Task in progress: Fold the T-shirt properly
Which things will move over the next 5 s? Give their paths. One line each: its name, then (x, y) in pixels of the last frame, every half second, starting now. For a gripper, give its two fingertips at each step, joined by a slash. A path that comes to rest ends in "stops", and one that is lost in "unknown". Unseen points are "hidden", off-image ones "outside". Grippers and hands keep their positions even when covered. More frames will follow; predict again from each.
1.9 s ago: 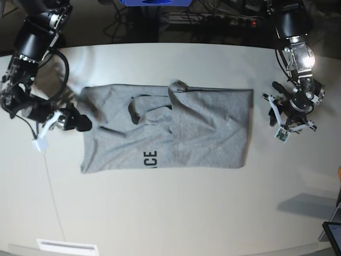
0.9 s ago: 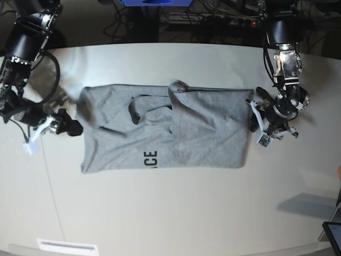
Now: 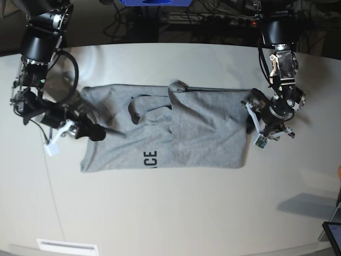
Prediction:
grey printed T-shirt: (165, 128) (160, 128) (155, 129) (145, 132) (143, 134) (144, 135) (141, 134) (144, 133) (148, 133) (150, 133) (152, 133)
robot's left gripper: (254, 132)/(245, 125) (252, 133)/(243, 127) (232, 134)/(223, 127) (216, 137)/(207, 130) (200, 136)/(192, 127) (190, 139)/(183, 130) (181, 137)/(173, 128) (234, 129)/(227, 119) (275, 108)/(268, 99) stops
robot's right gripper: (101, 135)/(90, 129) (108, 135)/(98, 131) (93, 133)/(92, 132) (92, 146)/(90, 146) (112, 150)/(111, 149) (129, 151)/(128, 151) (135, 150)/(134, 150) (158, 146)/(156, 145) (167, 136)/(165, 136) (175, 135)/(172, 135) (179, 140)/(177, 140)

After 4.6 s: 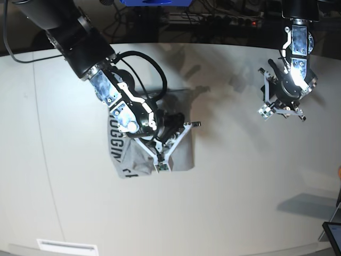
robot's right gripper: (175, 136)/(172, 136) (180, 141)/(178, 142) (168, 145)/(166, 146) (177, 142)/(176, 143) (196, 126)/(186, 136) (165, 168)/(149, 172) (175, 147)/(148, 155) (171, 143)/(147, 151) (164, 144)/(147, 150) (157, 144)/(155, 145) (163, 154)/(161, 155)

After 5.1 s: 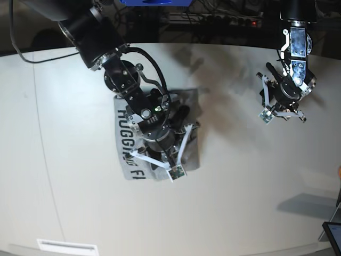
robot's left gripper: (272, 107)/(264, 99) (272, 107)/(264, 99) (268, 107)/(261, 98) (268, 107)/(261, 98) (268, 107)/(261, 98) (268, 107)/(260, 98) (268, 107)/(261, 99) (294, 101)/(285, 94) (292, 101)/(284, 94) stops
robot's right gripper: (172, 156)/(170, 157) (175, 151)/(173, 152) (184, 154)/(182, 156) (185, 158)/(184, 160) (208, 151)/(203, 157) (169, 159)/(161, 164) (168, 138)/(159, 142) (189, 112)/(171, 123) (195, 110)/(182, 119) (194, 117)/(180, 127) (183, 119)/(172, 126)

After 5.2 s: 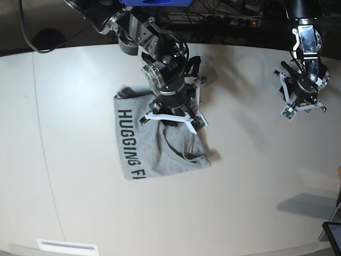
grey printed T-shirt: (159, 134) (159, 134) (159, 133) (160, 131) (163, 128) (166, 125) (168, 123) (168, 123) (168, 123) (168, 123) (164, 121)
robot's right gripper: (182, 118)/(172, 125) (183, 114)/(172, 121) (178, 113)/(176, 114) (184, 102)/(183, 103) (199, 92)/(198, 93) (205, 86)/(195, 94) (188, 123)/(184, 126) (165, 116)/(161, 118) (146, 102)/(142, 103) (145, 115)/(140, 116) (131, 109)/(128, 110)

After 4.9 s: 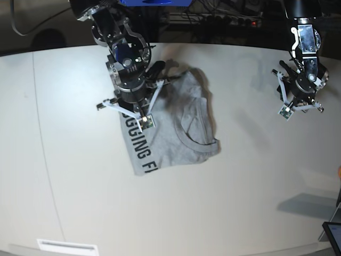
grey printed T-shirt: (167, 123) (155, 117) (155, 117) (155, 117) (155, 117) (155, 117) (156, 119) (159, 126) (159, 130) stops
robot's left gripper: (290, 101)/(282, 94) (289, 101)/(280, 94) (276, 102)/(268, 93) (225, 70)/(218, 59) (194, 55)/(188, 43) (176, 73)/(169, 62) (181, 72)/(174, 61) (194, 89)/(187, 79) (205, 116)/(197, 105) (216, 114)/(209, 103) (206, 92)/(200, 81)
robot's right gripper: (138, 113)/(135, 115) (124, 105)/(120, 106) (125, 143)/(121, 144) (113, 159)/(109, 159) (113, 161)/(109, 162) (118, 178)/(114, 180) (124, 167)/(121, 169) (112, 164)/(109, 166) (102, 150)/(100, 152) (94, 149)/(91, 151) (95, 152)/(92, 154)

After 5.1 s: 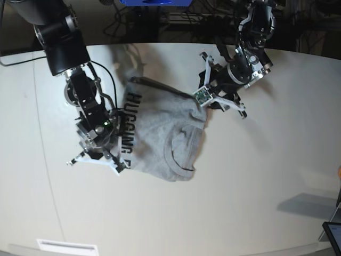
grey printed T-shirt: (160, 130) (158, 133) (156, 136) (152, 139) (146, 143) (145, 144) stops
robot's left gripper: (208, 100)/(201, 90) (212, 116)/(205, 105) (214, 132)/(207, 123) (207, 149)/(200, 139) (192, 167)/(185, 159) (198, 185)/(190, 177) (212, 148)/(205, 138) (205, 144)/(198, 134) (192, 158)/(185, 150) (182, 169)/(175, 161) (202, 181)/(194, 172)
robot's right gripper: (100, 151)/(97, 153) (109, 128)/(106, 130) (117, 114)/(114, 115) (136, 104)/(133, 106) (151, 98)/(148, 100) (139, 102)/(136, 104) (94, 120)/(91, 122) (91, 124)/(88, 125) (96, 116)/(93, 117) (100, 114)/(97, 115) (94, 115)/(91, 116)

